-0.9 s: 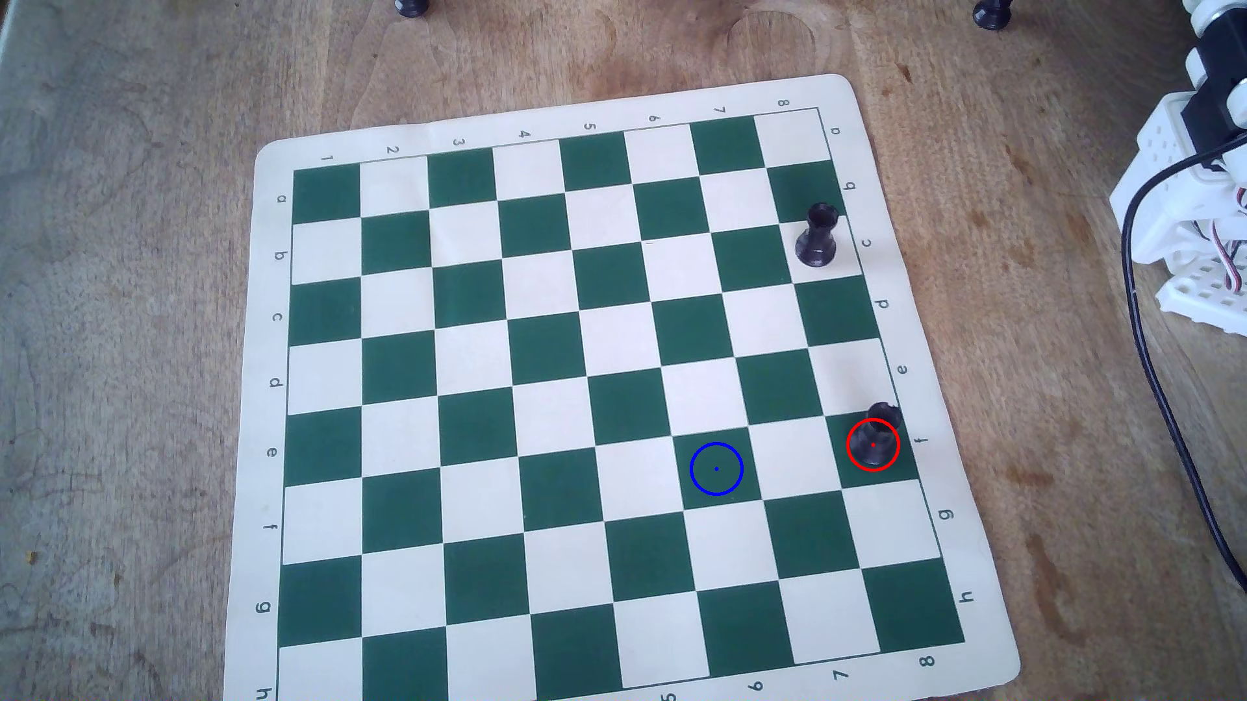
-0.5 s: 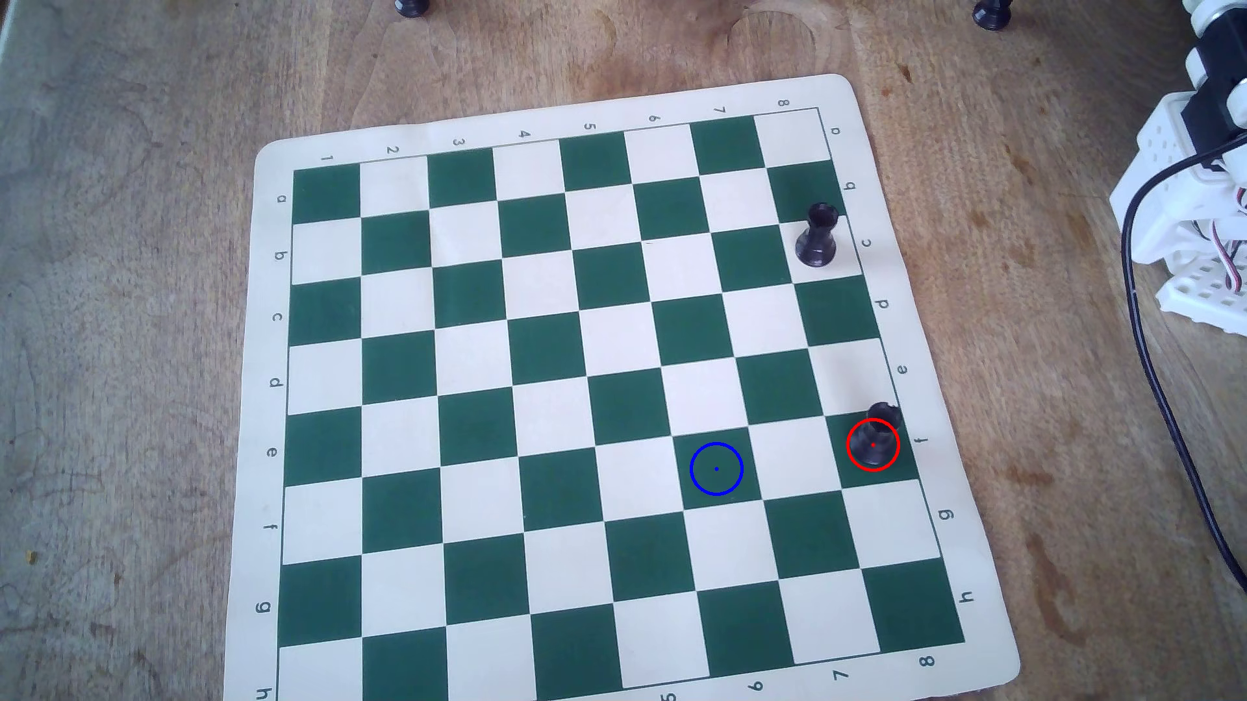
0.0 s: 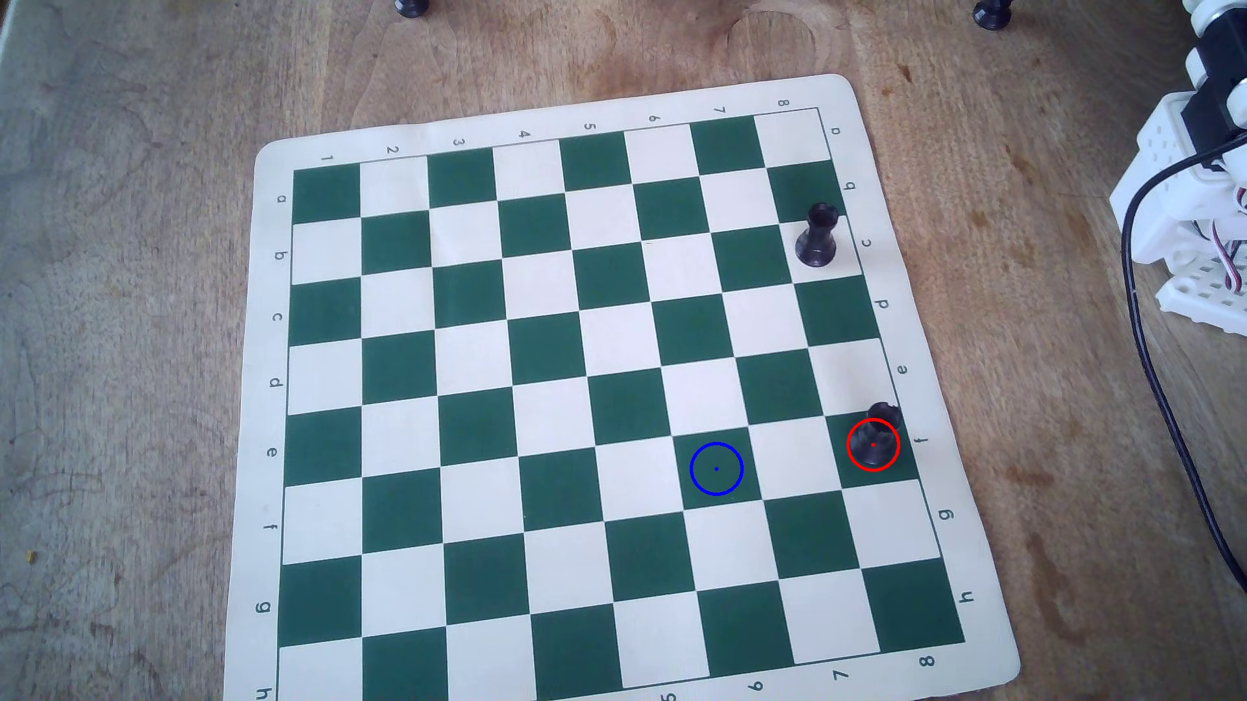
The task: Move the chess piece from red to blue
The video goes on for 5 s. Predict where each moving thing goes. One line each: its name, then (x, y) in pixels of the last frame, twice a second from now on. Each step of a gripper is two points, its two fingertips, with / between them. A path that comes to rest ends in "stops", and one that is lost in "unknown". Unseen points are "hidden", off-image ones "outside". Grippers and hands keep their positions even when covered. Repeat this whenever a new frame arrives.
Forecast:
gripper: outside outside outside outside (988, 114)/(1028, 202) (992, 300)/(1045, 384) (904, 357)/(949, 439) (913, 396)/(965, 475) (889, 414)/(938, 491) (864, 414)/(912, 490) (845, 410)/(877, 465)

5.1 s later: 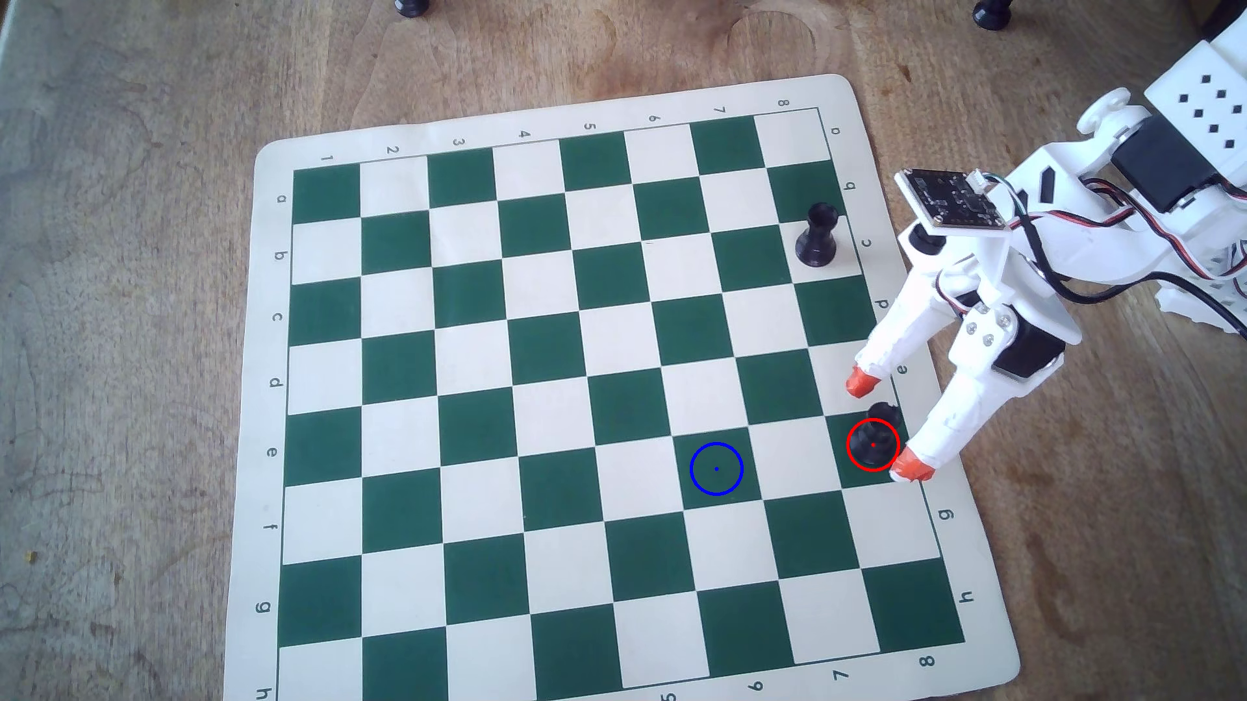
black rook: (875, 434) (877, 434) (875, 423) (869, 378) (855, 333) (746, 438) (732, 453) (718, 467) (707, 479) stops
gripper: (845, 410)/(875, 462) (851, 415)/(874, 454) (862, 421)/(869, 431) (857, 372)/(863, 383) (846, 322)/(853, 335) (737, 435)/(741, 447) (706, 431)/(709, 443) (698, 441)/(702, 459) (696, 443)/(708, 489) (782, 417)/(806, 474) (932, 343)/(932, 343)

